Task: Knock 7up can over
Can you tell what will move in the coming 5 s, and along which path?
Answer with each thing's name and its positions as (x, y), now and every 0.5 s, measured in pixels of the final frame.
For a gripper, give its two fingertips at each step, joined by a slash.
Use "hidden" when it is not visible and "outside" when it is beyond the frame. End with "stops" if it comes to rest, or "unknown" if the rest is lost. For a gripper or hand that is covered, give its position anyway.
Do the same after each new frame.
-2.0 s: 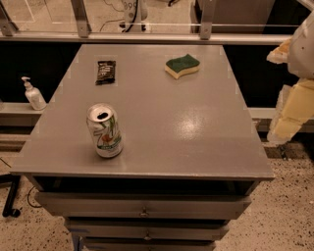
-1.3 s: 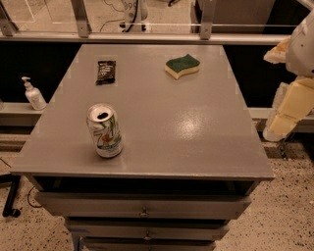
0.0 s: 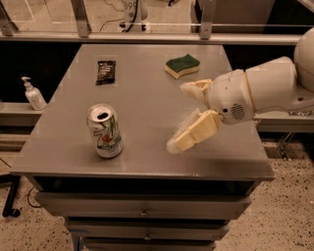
7up can: (105, 131) (105, 131) (105, 131) (105, 131) (105, 131) (105, 131) (105, 131) (105, 128) (104, 119) (116, 100) (132, 86)
robot gripper with yellow fingers: (170, 148)/(182, 88) (140, 150)/(156, 84) (131, 153)/(149, 84) (124, 164)/(143, 97) (115, 167)/(134, 105) (106, 167)/(124, 111) (97, 167)/(113, 117) (96, 150)/(105, 124) (100, 140)/(105, 118) (113, 122)/(117, 101) (130, 106)/(130, 88)

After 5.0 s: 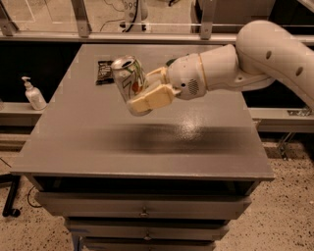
7up can: (132, 86) (149, 83) (163, 83) (169, 83) (174, 85) (178, 96) (182, 108) (181, 117) (180, 120) stops
robot gripper with yellow fingers: (130, 106)/(130, 88) (150, 102)/(149, 85) (169, 101)/(167, 84) (178, 100)/(176, 84) (183, 100)/(182, 85) (187, 112)/(185, 96) (190, 124)/(189, 107) (189, 132)/(189, 115) (187, 136)/(187, 118) (187, 142)/(188, 110) (187, 148)/(189, 101)

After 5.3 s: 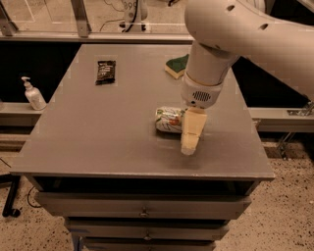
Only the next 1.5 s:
robot gripper with yellow fingers: (187, 152)/(189, 95) (198, 136)/(203, 79) (221, 131)/(224, 69) (239, 131)/(242, 66)

